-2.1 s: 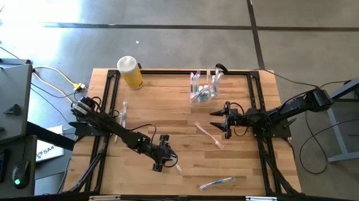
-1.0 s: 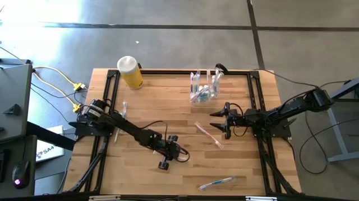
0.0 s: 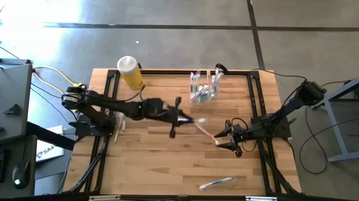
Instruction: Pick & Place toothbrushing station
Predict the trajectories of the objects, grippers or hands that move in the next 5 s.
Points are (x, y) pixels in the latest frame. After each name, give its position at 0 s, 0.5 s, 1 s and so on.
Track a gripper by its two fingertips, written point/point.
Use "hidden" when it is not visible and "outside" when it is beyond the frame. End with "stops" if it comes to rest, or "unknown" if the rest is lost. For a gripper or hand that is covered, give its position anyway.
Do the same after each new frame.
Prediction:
wrapped blue toothbrush: (190, 120) (195, 97) (199, 84) (201, 85) (200, 85) (196, 88) (194, 91) (194, 92) (194, 93) stops
robot's left gripper: (195, 122)/(194, 123) (199, 94)/(199, 95) (199, 84)/(198, 85) (201, 82)/(201, 83) (201, 80)/(201, 81) (197, 87)/(197, 88) (193, 91)/(193, 91) (193, 93)/(193, 94) (193, 93)/(193, 95) (193, 92)/(193, 97) (194, 93)/(192, 98)
robot's right gripper: (217, 146)/(214, 138) (214, 144)/(213, 137) (213, 144)/(213, 137) (211, 149)/(211, 142) stops

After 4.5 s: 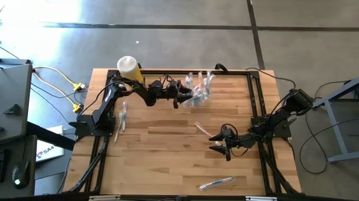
robot's left gripper: (193, 92)/(193, 97) (194, 93)/(192, 98) (193, 90)/(192, 95) (193, 88)/(192, 94) (187, 108)/(186, 115) (153, 111)/(156, 117) (124, 107)/(131, 108) (120, 103)/(126, 104) (120, 108)/(126, 109) (122, 109)/(127, 110) (125, 113)/(127, 113)
robot's right gripper: (209, 148)/(209, 141) (209, 148)/(209, 141) (209, 148)/(209, 141) (209, 148)/(209, 141) (210, 151)/(209, 143) (209, 151)/(208, 143) (206, 144)/(206, 136) (204, 141)/(204, 133) (205, 144)/(204, 137) stops

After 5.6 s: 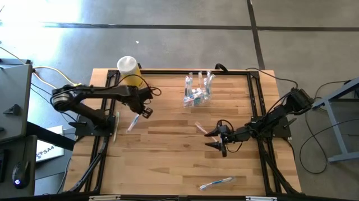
wrapped light blue toothbrush: (136, 119) (165, 138) (178, 148) (187, 147) (191, 146) (192, 145) (192, 144) (196, 137) (205, 120) (213, 103) (206, 90)
robot's left gripper: (141, 111)/(141, 111) (171, 131)/(171, 131) (184, 146)/(184, 146) (191, 148)/(191, 148) (197, 144)/(197, 144) (197, 143)/(197, 143) (197, 142)/(197, 142) (197, 140)/(196, 145) (193, 138)/(193, 149) (187, 146)/(187, 157) (183, 155)/(183, 165)
robot's right gripper: (205, 144)/(204, 137) (209, 154)/(205, 146) (200, 154)/(198, 144) (196, 151)/(195, 138) (195, 148)/(195, 136) (194, 144)/(194, 136) (194, 143)/(194, 141) (196, 145)/(195, 143) (210, 126)/(211, 124) (209, 101)/(210, 99) (205, 86)/(207, 85)

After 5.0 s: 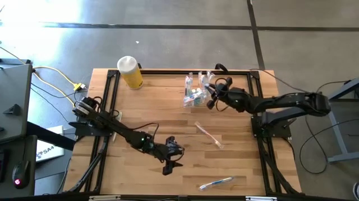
wrapped pale green toothbrush: (117, 126) (117, 126) (117, 126) (117, 126) (117, 126) (117, 126) (117, 127) (118, 129) (120, 132) (122, 133) (132, 130)
robot's left gripper: (183, 155)/(183, 165) (182, 153)/(182, 163) (180, 152)/(180, 162) (147, 136)/(153, 143) (123, 127)/(130, 134) (116, 124)/(124, 130) (115, 122)/(123, 127) (114, 125)/(122, 130) (118, 129)/(126, 133) (120, 128)/(128, 133) (125, 130)/(126, 130)
robot's right gripper: (205, 86)/(207, 85) (204, 89)/(205, 87) (207, 89)/(213, 84) (204, 107)/(208, 97) (204, 118)/(206, 109) (204, 123)/(205, 113) (202, 124)/(204, 115) (201, 135)/(200, 126) (202, 139)/(200, 130) stops

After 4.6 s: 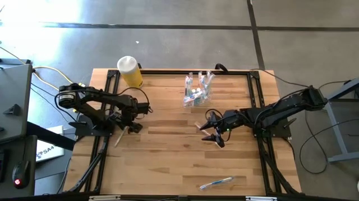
wrapped pale green toothbrush: (122, 133) (135, 130) (147, 126) (172, 134) (187, 142) (194, 140) (199, 136) (201, 135) (200, 136) (208, 122) (216, 102)
robot's left gripper: (121, 129)/(127, 132) (125, 130)/(126, 130) (149, 121)/(149, 121) (170, 129)/(170, 129) (187, 143)/(187, 143) (193, 142)/(193, 142) (198, 138)/(198, 138) (201, 136)/(201, 136) (201, 139)/(201, 139) (198, 138)/(199, 146) (194, 138)/(195, 146)
robot's right gripper: (202, 139)/(200, 130) (202, 141)/(200, 132) (202, 142)/(200, 133) (202, 146)/(200, 136) (201, 145)/(198, 134) (201, 145)/(198, 133) (201, 144)/(198, 132) (201, 142)/(198, 134) (200, 138)/(199, 138) (202, 127)/(202, 126) (209, 97)/(210, 97)

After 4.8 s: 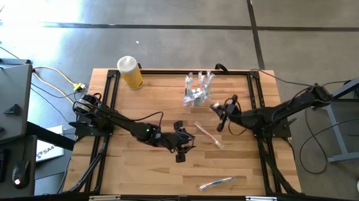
wrapped pale green toothbrush: (217, 108) (215, 93) (213, 86) (209, 87) stops
robot's left gripper: (195, 137)/(196, 146) (192, 140)/(193, 148) (192, 139)/(193, 147) (192, 139)/(192, 147) (192, 138)/(192, 147) (193, 134)/(193, 142) (205, 130)/(203, 138) (210, 129)/(208, 136) (208, 130)/(206, 137) (201, 134)/(201, 134) (195, 140)/(195, 140)
robot's right gripper: (210, 107)/(210, 107) (211, 86)/(211, 86) (209, 82)/(209, 82) (207, 84)/(208, 84) (207, 89)/(211, 85) (210, 101)/(211, 95) (216, 120)/(215, 113) (218, 132)/(216, 124) (220, 137)/(218, 129) (217, 141)/(215, 132) (223, 154)/(220, 145)

